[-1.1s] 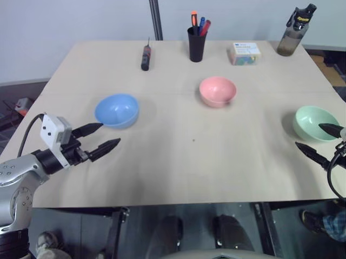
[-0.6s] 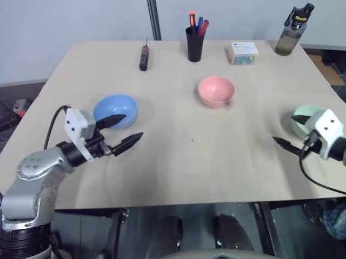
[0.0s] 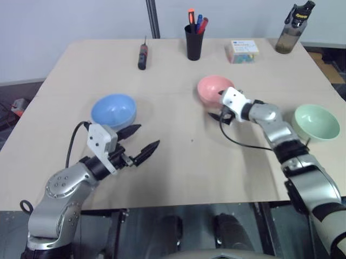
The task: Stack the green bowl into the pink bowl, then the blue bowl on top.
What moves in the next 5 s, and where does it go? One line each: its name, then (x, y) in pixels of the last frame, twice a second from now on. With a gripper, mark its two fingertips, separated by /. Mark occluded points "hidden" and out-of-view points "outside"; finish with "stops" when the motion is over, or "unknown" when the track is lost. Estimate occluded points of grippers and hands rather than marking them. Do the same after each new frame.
pink bowl: (217, 92) (217, 95) (202, 117) (198, 132) (202, 131) stops
green bowl: (316, 124) (316, 124) (316, 124) (316, 124) (316, 124) (284, 110) (242, 100) (201, 129) stops
blue bowl: (116, 111) (116, 111) (116, 111) (116, 111) (116, 111) (116, 111) (116, 111) (116, 111) (116, 111) (127, 104) (170, 84)
left gripper: (142, 125)/(160, 140) (138, 126)/(159, 142) (136, 122)/(157, 138) (143, 119)/(163, 136) (152, 118)/(170, 137) (153, 123)/(169, 142) (151, 123)/(168, 143) (146, 123)/(165, 141) (114, 117)/(132, 127) (125, 116)/(133, 124) (173, 106)/(180, 110)
right gripper: (218, 93)/(208, 113) (215, 106)/(207, 114) (204, 127)/(198, 137) (218, 123)/(211, 147) (298, 114)/(276, 122) (267, 112)/(255, 117) (231, 110)/(224, 117) (194, 129)/(190, 147) (202, 110)/(194, 139) (210, 109)/(202, 138) (242, 112)/(230, 137)

